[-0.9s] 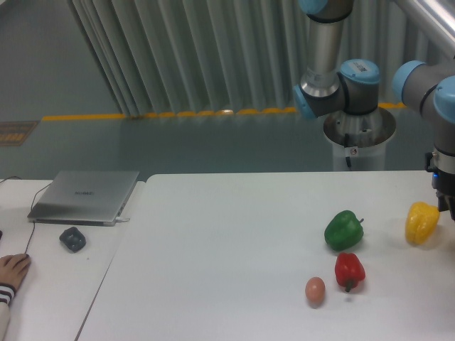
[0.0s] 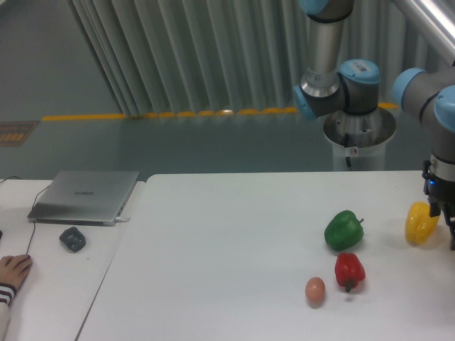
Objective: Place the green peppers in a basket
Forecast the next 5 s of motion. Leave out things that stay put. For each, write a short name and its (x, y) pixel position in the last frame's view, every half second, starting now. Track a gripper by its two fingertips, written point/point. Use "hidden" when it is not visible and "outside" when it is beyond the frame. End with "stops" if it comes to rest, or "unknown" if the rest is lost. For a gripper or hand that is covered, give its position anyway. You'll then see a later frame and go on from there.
gripper: (453, 245)/(431, 216) outside/(434, 218) (443, 249)/(409, 225) (397, 247)/(371, 221) (372, 240)/(348, 214) (358, 235)/(336, 210) (360, 237)/(338, 211) (359, 239)/(338, 213) (358, 242)/(338, 216) (359, 243)/(339, 217) (357, 244)/(340, 221)

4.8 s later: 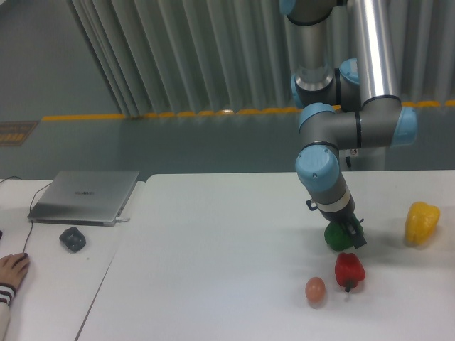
green bell pepper: (343, 231) (355, 228) (366, 226) (391, 223) (436, 219) hidden hidden hidden hidden hidden hidden
gripper: (358, 244)/(338, 218) (354, 239)/(345, 227) (360, 229)/(353, 220) (406, 222)/(399, 212) (445, 220)/(439, 210) outside outside outside outside outside outside

